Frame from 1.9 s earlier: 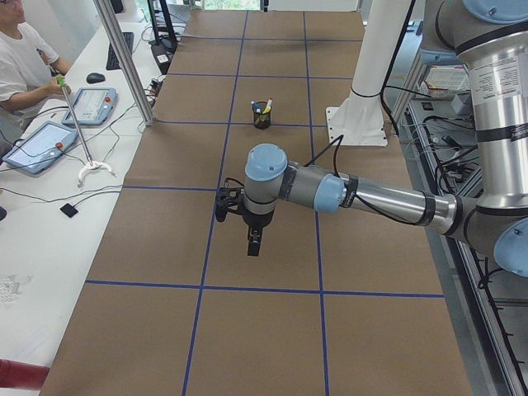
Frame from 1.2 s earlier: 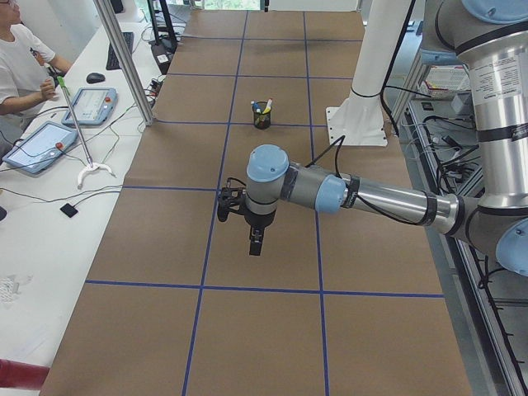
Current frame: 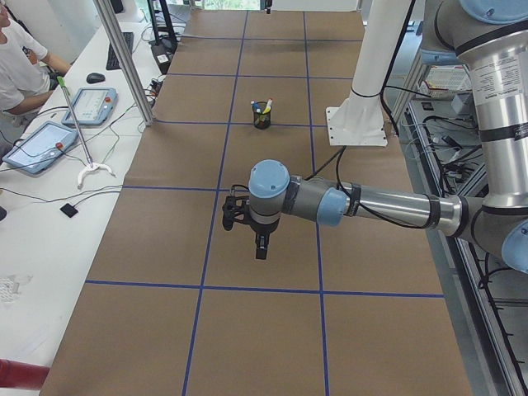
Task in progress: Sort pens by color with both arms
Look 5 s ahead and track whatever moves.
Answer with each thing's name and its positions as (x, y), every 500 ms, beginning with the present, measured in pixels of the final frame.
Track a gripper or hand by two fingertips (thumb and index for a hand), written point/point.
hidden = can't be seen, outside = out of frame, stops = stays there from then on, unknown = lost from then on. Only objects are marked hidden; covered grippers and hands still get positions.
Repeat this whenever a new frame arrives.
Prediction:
robot's right gripper: (269, 17)/(267, 12) (256, 35)/(259, 31) (252, 64)/(258, 58) (258, 87)/(261, 79) (252, 99)/(255, 92) (249, 104)/(252, 96) (252, 107)/(254, 100) (254, 109)/(256, 102) (254, 109)/(256, 103) (254, 109)/(255, 104) (254, 103)/(254, 101)

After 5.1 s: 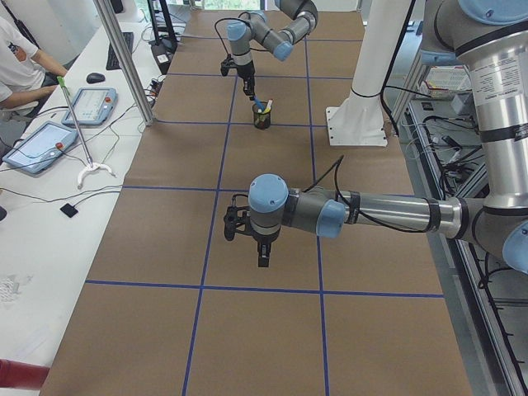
blue pen: (259, 105) (245, 90) (230, 76) (217, 67) (207, 77) (196, 87) (195, 91) (196, 93) (199, 97) (204, 102) (207, 105)
robot's left gripper: (263, 261)/(265, 233) (263, 262)/(265, 234) (264, 261)/(265, 233) (263, 261)/(265, 233) (263, 261)/(266, 233) (263, 260)/(266, 232) (262, 258)/(265, 230) (262, 257)/(265, 229) (261, 256)/(265, 228) (261, 255)/(264, 227) (249, 239)/(250, 212)
robot's right gripper: (254, 100)/(254, 98) (248, 86)/(248, 84) (228, 59)/(229, 57) (213, 58)/(214, 56) (200, 70)/(200, 68) (198, 81)/(198, 79) (199, 85)/(199, 83) (200, 87)/(201, 85) (202, 90)/(203, 88) (206, 95)/(207, 89) (214, 87)/(215, 79)

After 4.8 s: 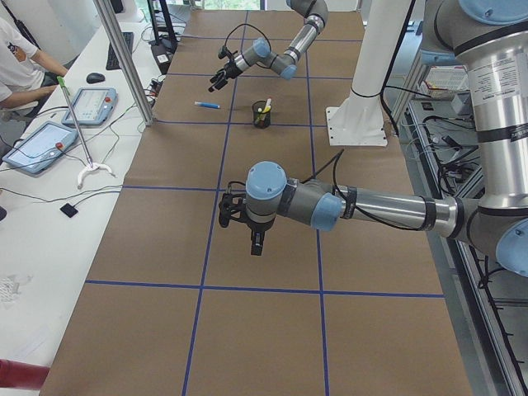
hand on the left: (56, 86)/(60, 90) (56, 86)/(60, 90) (56, 86)/(60, 90) (61, 78)/(67, 82) (71, 64)/(80, 67) (81, 68)/(90, 70) (87, 72)/(95, 73) (88, 71)/(97, 73) (81, 74)/(89, 77) (69, 79)/(75, 83) (57, 84)/(61, 88)
robot's left gripper: (255, 249)/(258, 221) (238, 201)/(237, 177) (243, 145)/(237, 125) (257, 114)/(251, 99) (258, 96)/(252, 84) (258, 88)/(253, 80) (264, 95)/(259, 89) (269, 99)/(265, 94) (271, 102)/(267, 97) stops
robot's right gripper: (210, 91)/(212, 84) (219, 68)/(222, 61) (227, 46)/(230, 39) (231, 38)/(234, 32) stops

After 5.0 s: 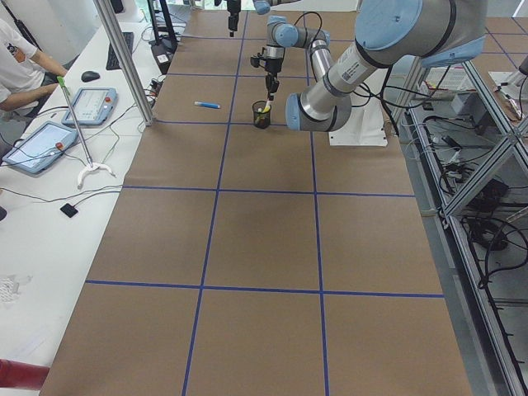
white marker with red cap: (266, 111) (268, 102) (268, 94) (244, 92) (219, 92) (194, 108) (198, 109) (203, 110) stops
robot's left gripper: (271, 101)/(270, 100) (274, 90)/(273, 88) (277, 81)/(277, 80) (259, 76)/(259, 74) (221, 90)/(221, 87) (203, 106)/(203, 104) (202, 107)/(203, 104) (208, 105)/(208, 102) (211, 105)/(213, 92) (212, 110)/(214, 94) (215, 136)/(220, 118)
robot's right gripper: (233, 38)/(237, 33) (232, 38)/(235, 32) (232, 38)/(235, 33) (232, 38)/(235, 33) (231, 38)/(234, 33) (230, 39)/(233, 33) (230, 38)/(233, 33) (230, 39)/(232, 33) (228, 39)/(231, 33) (221, 49)/(226, 43) (224, 67)/(230, 62)

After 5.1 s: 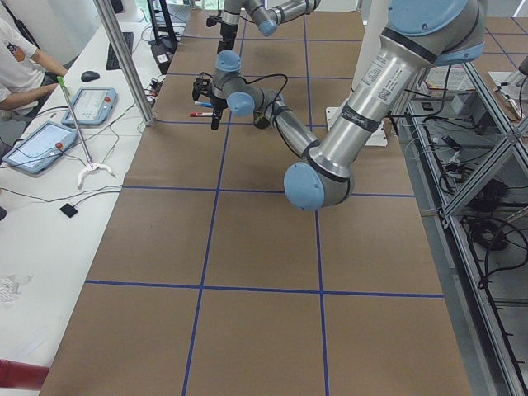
robot's left gripper: (217, 144)/(222, 126) (225, 172)/(231, 152) (236, 178)/(241, 157) (237, 177)/(242, 156) stops
robot's right gripper: (227, 70)/(233, 65) (242, 93)/(248, 84) (251, 113)/(253, 99) (257, 119)/(257, 104) (259, 119)/(258, 105) (258, 117)/(257, 106) (257, 115)/(256, 107) (257, 111)/(257, 111) (253, 107)/(253, 107) (254, 112)/(253, 102) (257, 114)/(256, 103)

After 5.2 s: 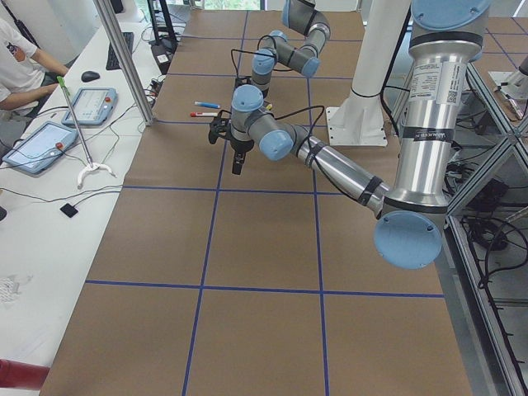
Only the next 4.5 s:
green pen: hidden hidden hidden hidden hidden (228, 83) (202, 88) (187, 94) (189, 103) (192, 113)
robot's right gripper: (259, 115)/(257, 104) (260, 115)/(259, 106) (259, 112)/(258, 108) (255, 106)/(254, 102) (247, 84)/(246, 81) (228, 74)/(228, 71) (201, 80)/(201, 77) (190, 92)/(191, 89) (196, 105)/(196, 102) (199, 109)/(199, 107)

